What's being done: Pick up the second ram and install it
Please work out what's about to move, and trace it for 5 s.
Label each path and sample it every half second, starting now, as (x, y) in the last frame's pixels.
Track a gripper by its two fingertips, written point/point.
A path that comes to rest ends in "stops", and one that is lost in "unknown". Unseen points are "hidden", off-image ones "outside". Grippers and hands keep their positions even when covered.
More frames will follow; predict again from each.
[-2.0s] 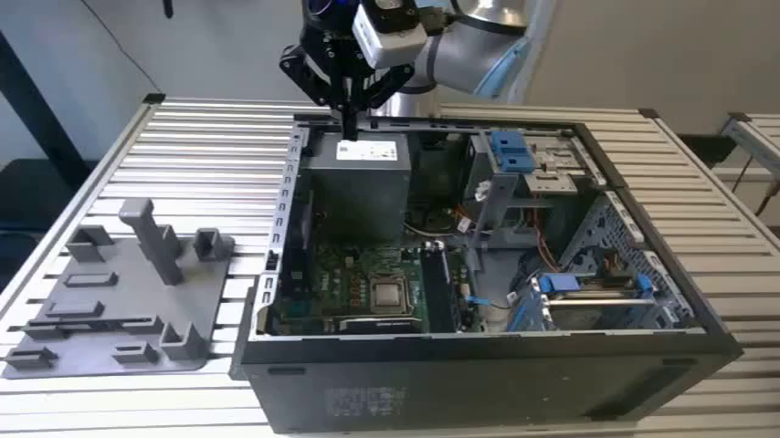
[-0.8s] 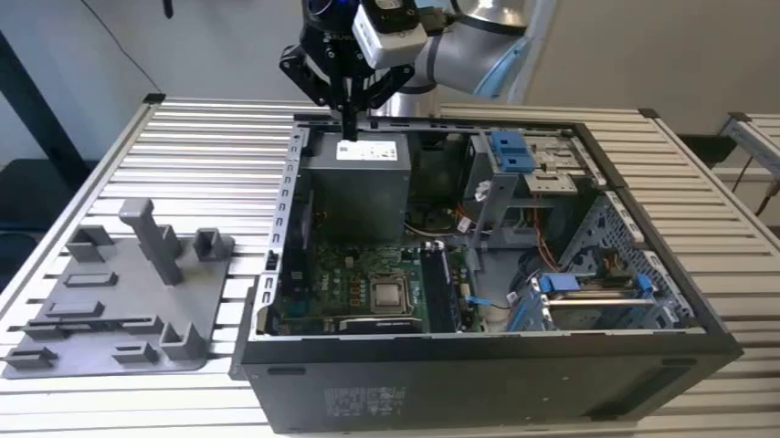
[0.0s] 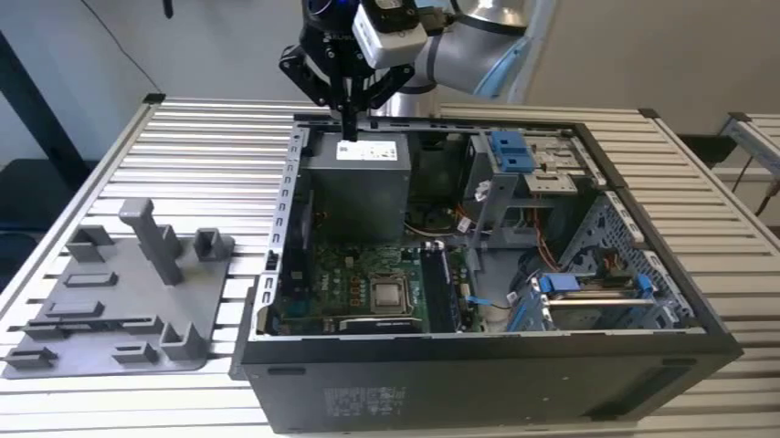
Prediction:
gripper: (352, 135)/(351, 135) (352, 135)/(351, 135) (352, 135)/(351, 135) (349, 135)/(348, 135) (337, 136)/(336, 136) (327, 137)/(327, 137) (317, 138)/(317, 138) (306, 139)/(305, 139) (296, 139)/(296, 139) (290, 139)/(289, 139) (279, 140)/(278, 140)

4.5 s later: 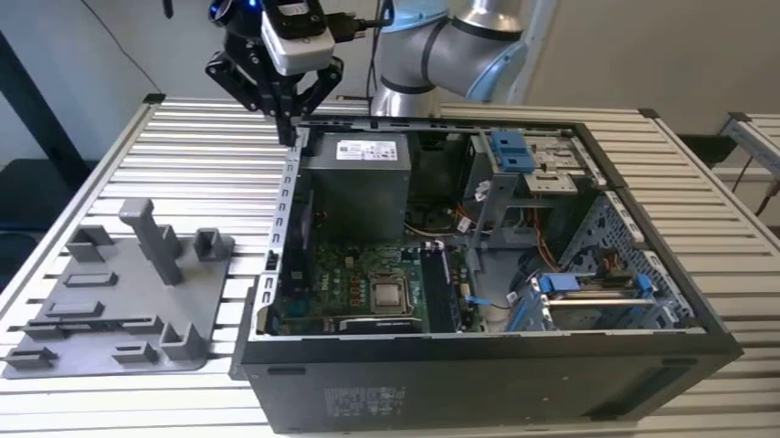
gripper: (290, 139)/(289, 139) (279, 140)/(278, 140) (269, 141)/(268, 141) (259, 142)/(259, 142) (247, 142)/(247, 142) (233, 142)/(233, 142) (216, 142)/(215, 142) (197, 142)/(197, 142) (177, 142)/(176, 142) (158, 142)/(158, 142) (144, 142)/(143, 142)

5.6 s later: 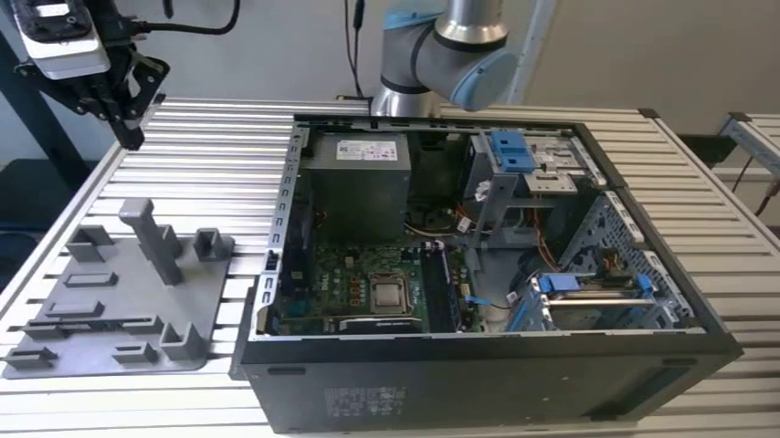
gripper: (135, 142)/(134, 142) (121, 143)/(120, 143) (101, 143)/(101, 143) (89, 144)/(88, 144) (82, 146)/(81, 146) (70, 147)/(69, 147) (66, 147)/(66, 147) (66, 150)/(66, 150) (68, 156)/(68, 156) (63, 165)/(62, 165) (53, 181)/(53, 181)

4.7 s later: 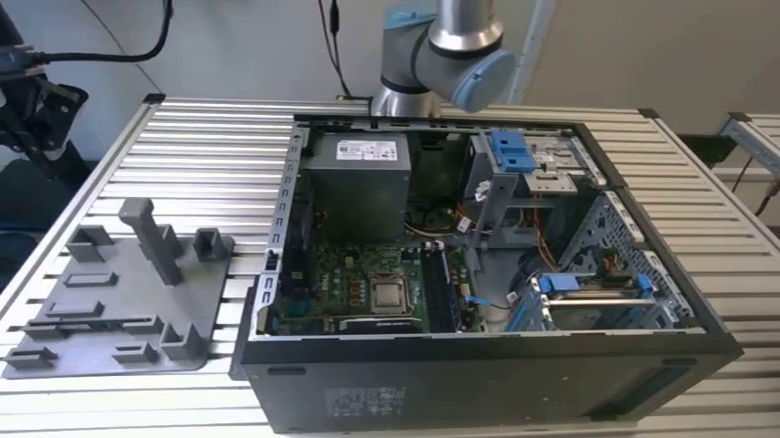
gripper: (59, 171)/(59, 171) (50, 187)/(49, 187) (43, 201)/(42, 201) (35, 215)/(34, 215) (27, 228)/(26, 228) stops

